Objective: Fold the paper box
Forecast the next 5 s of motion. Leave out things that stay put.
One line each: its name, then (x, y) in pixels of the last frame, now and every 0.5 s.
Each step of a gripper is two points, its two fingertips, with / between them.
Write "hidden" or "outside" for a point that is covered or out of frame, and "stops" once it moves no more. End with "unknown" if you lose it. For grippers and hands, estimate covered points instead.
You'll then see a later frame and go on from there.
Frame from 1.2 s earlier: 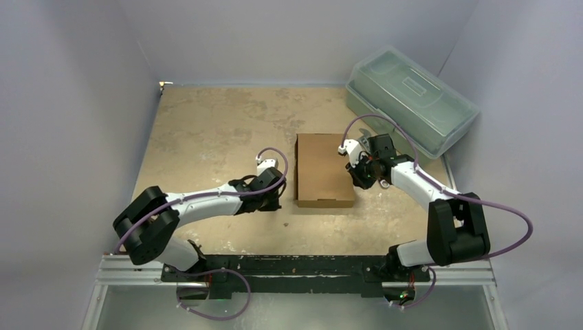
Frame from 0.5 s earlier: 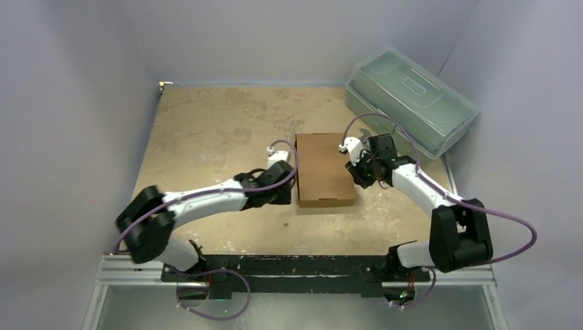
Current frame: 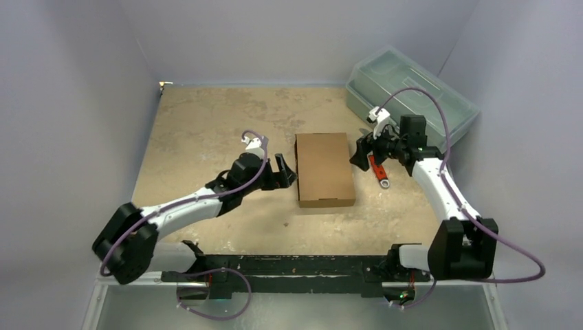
brown cardboard box: (324, 170) (324, 170) (326, 167) (327, 167) (327, 163) (323, 158) (317, 156) (310, 154) (300, 158) (289, 162) (274, 163)
robot's left gripper: (276, 177)/(296, 176) (292, 174)/(305, 172) (301, 168)/(303, 167) (302, 168)/(304, 168) (303, 170)/(304, 170) (297, 171)/(298, 170) (283, 175)/(283, 174) (281, 169)/(282, 169) (254, 151)/(262, 150) (228, 167)/(243, 164) (239, 170)/(256, 167)
robot's right gripper: (350, 160)/(366, 147) (344, 166)/(356, 162) (345, 170)/(351, 169) (346, 170)/(352, 169) (347, 164)/(353, 162) (317, 152)/(323, 144) (318, 168)/(320, 155) (346, 153)/(349, 151) (299, 149)/(301, 145) (277, 162)/(279, 156) (312, 171)/(310, 147)

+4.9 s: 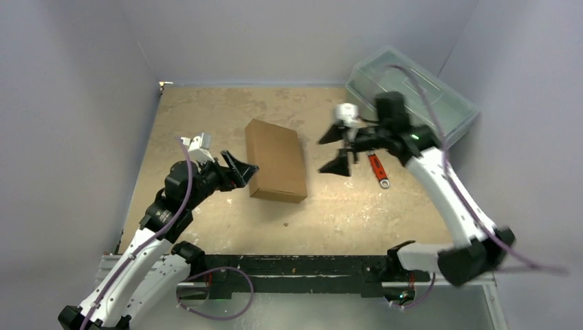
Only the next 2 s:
brown cardboard box: (276, 161) (264, 171) stops
robot's left gripper: (240, 169)/(257, 167) (246, 157)/(265, 155) (236, 155)/(255, 156) (234, 159)/(253, 162) (233, 162)/(252, 165)
robot's right gripper: (317, 170)/(317, 144) (358, 163)/(380, 147) (375, 158)/(406, 139) (383, 151)/(415, 140) (385, 150)/(417, 140)

